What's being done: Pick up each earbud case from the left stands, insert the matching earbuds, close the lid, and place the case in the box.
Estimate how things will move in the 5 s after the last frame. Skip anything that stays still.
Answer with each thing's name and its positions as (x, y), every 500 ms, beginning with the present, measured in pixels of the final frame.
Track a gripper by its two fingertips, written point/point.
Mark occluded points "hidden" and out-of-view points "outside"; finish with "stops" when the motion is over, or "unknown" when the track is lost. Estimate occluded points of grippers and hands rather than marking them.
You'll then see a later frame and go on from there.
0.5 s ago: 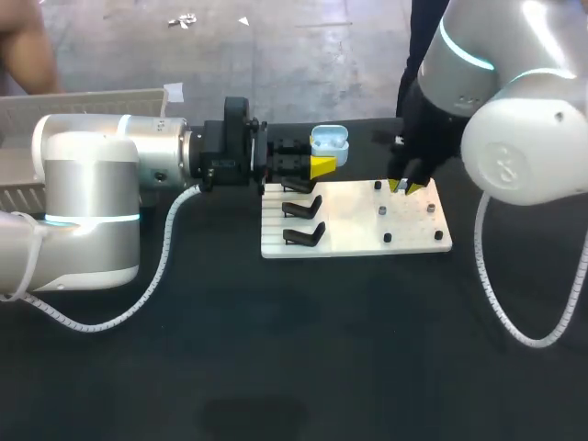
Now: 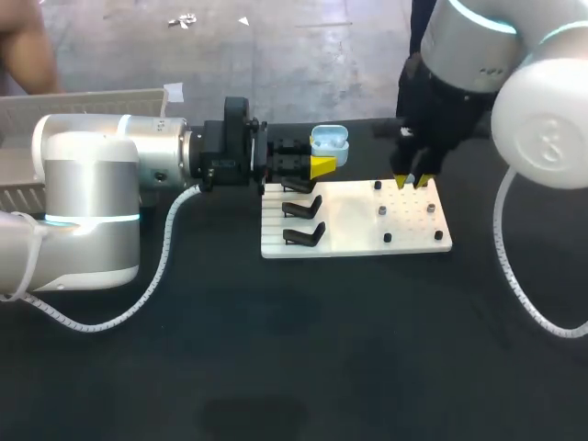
light blue earbud: (410, 181) (383, 158) (356, 134) (339, 128) (329, 133) (327, 134) stops
robot's right gripper: (403, 185)/(414, 185) (376, 152)/(388, 151) (345, 129)/(356, 127) (329, 133)/(339, 130) (322, 135)/(332, 132) (317, 138)/(327, 135) stops

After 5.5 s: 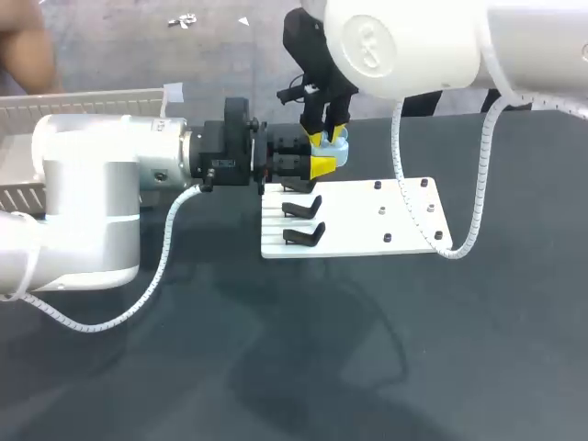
light blue earbud case: (330, 147) (330, 148) (330, 148) (331, 147) (330, 147) (330, 147) (330, 147) (330, 147) (330, 148) (329, 148) (316, 141)
robot's right gripper: (319, 143)/(328, 139) (319, 146)/(329, 142) (313, 149)/(331, 142) (312, 146)/(333, 138) (310, 137)/(332, 129) (323, 102)/(350, 97) (335, 106)/(360, 101) (334, 121)/(359, 116) (332, 126)/(358, 121) (330, 130)/(356, 126) (340, 101)/(381, 98)

